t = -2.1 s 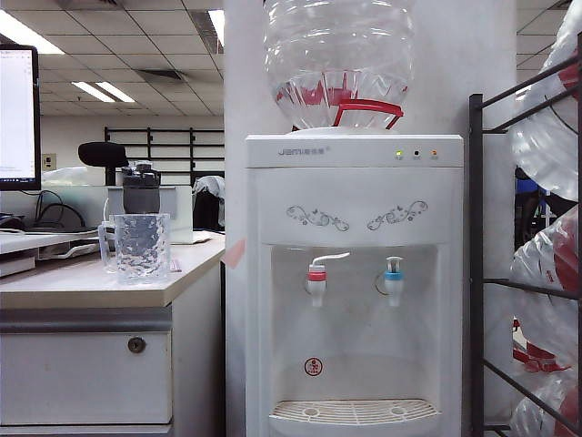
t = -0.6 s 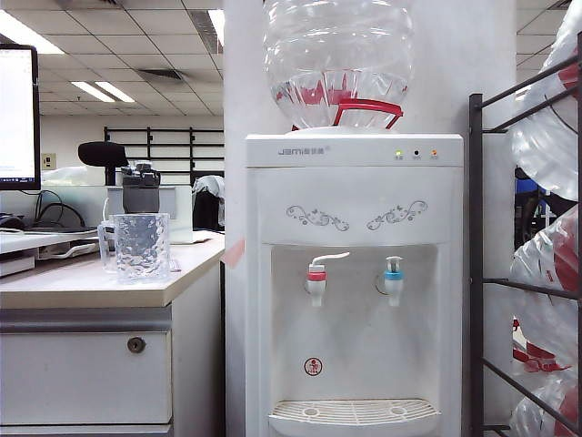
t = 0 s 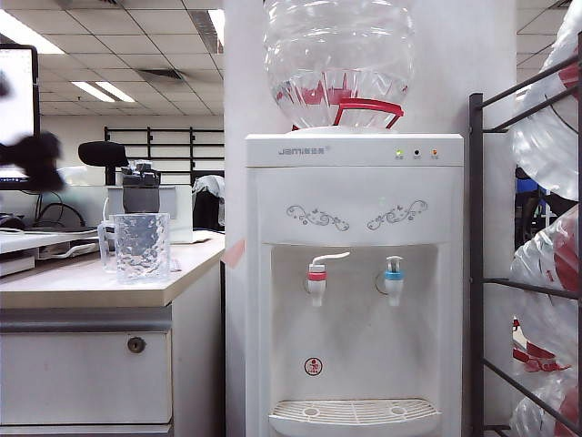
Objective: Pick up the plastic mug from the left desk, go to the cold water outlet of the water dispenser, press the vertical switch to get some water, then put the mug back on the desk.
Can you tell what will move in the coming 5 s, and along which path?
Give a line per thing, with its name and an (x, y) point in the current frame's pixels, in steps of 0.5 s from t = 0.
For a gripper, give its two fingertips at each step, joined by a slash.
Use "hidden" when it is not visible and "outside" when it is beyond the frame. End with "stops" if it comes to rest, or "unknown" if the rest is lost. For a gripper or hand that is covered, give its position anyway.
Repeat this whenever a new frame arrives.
clear textured plastic mug: (138, 248) (138, 248) (139, 248) (143, 248) (144, 248) (139, 247) (143, 247) (145, 244) (144, 202) (199, 176) (287, 190)
robot's left gripper: outside/(53, 185) (32, 233)/(93, 231) (44, 250)/(101, 248) (57, 247)/(111, 245) (62, 251)/(109, 250) (90, 245)/(103, 244) (105, 247)/(107, 247) (110, 247)/(111, 247) (111, 203)/(113, 203) (147, 180)/(149, 179) (255, 190)/(257, 190)

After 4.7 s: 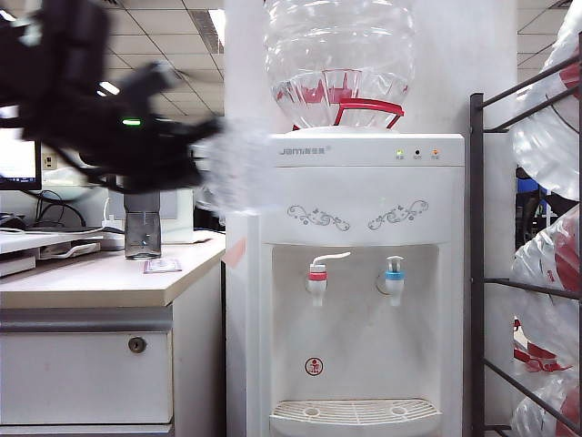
clear textured plastic mug: (236, 168) (327, 207) (355, 266) (383, 284) (400, 303) (395, 321) (393, 328) (384, 334) (381, 336) (386, 340) (395, 346)
robot's left gripper: (198, 182)/(200, 181) (277, 218)/(279, 217) (289, 288)/(291, 287) (328, 280)/(331, 279) (343, 305)/(345, 304) (331, 320)/(333, 320) (341, 313)/(343, 313) (329, 330)/(331, 330) (324, 331)/(326, 331) (337, 326)/(339, 326) (340, 345)/(342, 345)
robot's right gripper: outside outside outside outside outside outside outside outside (554, 19)/(554, 19) (552, 11)/(552, 11) (552, 10)/(552, 10)

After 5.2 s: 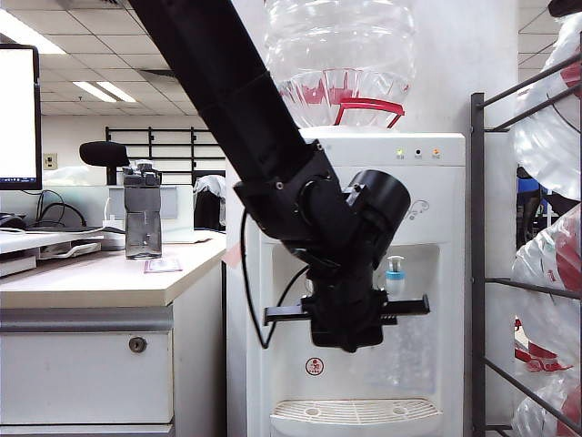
clear textured plastic mug: (400, 347) (400, 344) (404, 340) (404, 334) (403, 327) stops
robot's left gripper: (344, 344)/(346, 344) (346, 345)/(348, 345) (350, 346)/(352, 346) (351, 339)/(353, 339) (352, 332)/(354, 332) stops
robot's right gripper: (552, 10)/(552, 10) (552, 9)/(552, 9) (550, 2)/(550, 2) (550, 2)/(550, 2) (550, 2)/(550, 2) (551, 24)/(551, 24) (509, 92)/(509, 92) (462, 132)/(462, 132) (446, 183)/(446, 183) (419, 212)/(419, 212) (402, 218)/(402, 218)

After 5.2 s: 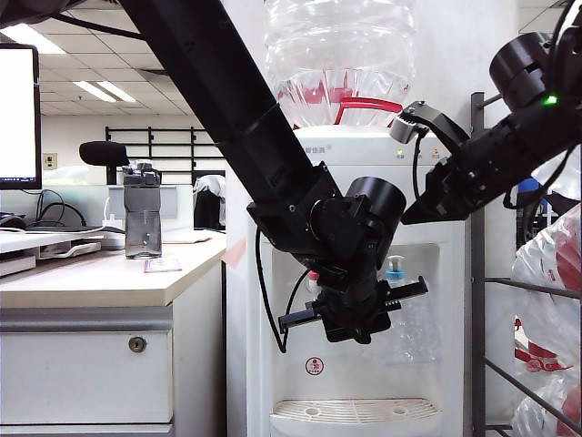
robot's right gripper: (401, 225)/(401, 225) (400, 236)/(400, 236) (400, 244)/(400, 244) (397, 248)/(397, 248) (390, 251)/(390, 251) (391, 260)/(391, 260) (393, 264)/(393, 264) (394, 266)/(394, 266) (395, 269)/(395, 269) stops

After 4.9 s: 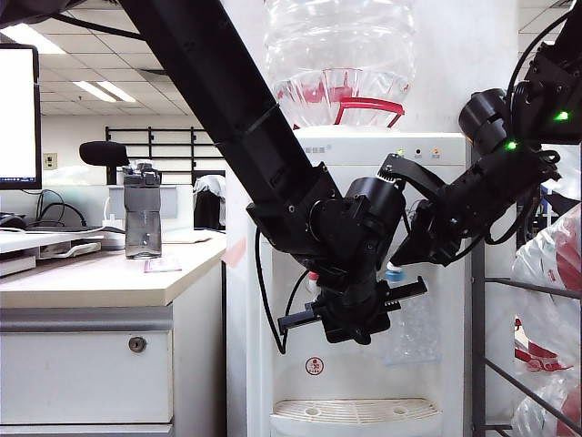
robot's right gripper: (395, 272)/(395, 272) (396, 274)/(396, 274) (397, 278)/(397, 278) (397, 278)/(397, 278) (397, 278)/(397, 278) (397, 279)/(397, 279) (397, 279)/(397, 279) (397, 279)/(397, 279) (397, 278)/(397, 278) (405, 254)/(405, 254) (414, 226)/(414, 226)

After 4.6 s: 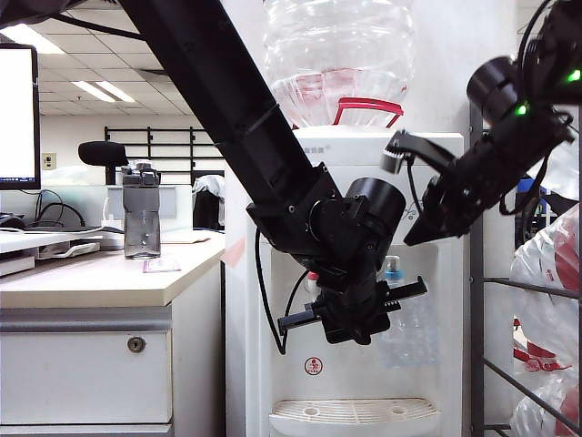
clear textured plastic mug: (401, 327) (400, 331) (416, 345) (427, 351) (443, 338) (436, 234) (426, 136) (344, 60) (236, 48) (150, 151) (133, 229)
robot's left gripper: (352, 331)/(354, 331) (351, 335)/(352, 335) (363, 346)/(365, 346) (373, 346)/(375, 346) (392, 336)/(394, 336) (387, 264)/(389, 264) (367, 152)/(369, 151) (296, 65)/(298, 65) (182, 12)/(184, 11) (85, 138)/(87, 138) (74, 251)/(76, 250)
robot's right gripper: (406, 248)/(406, 248) (414, 217)/(414, 217) (416, 198)/(416, 198) (426, 192)/(426, 192) (441, 180)/(441, 180) (449, 121)/(449, 121) (458, 55)/(458, 55) (470, 1)/(470, 1) outside outside outside

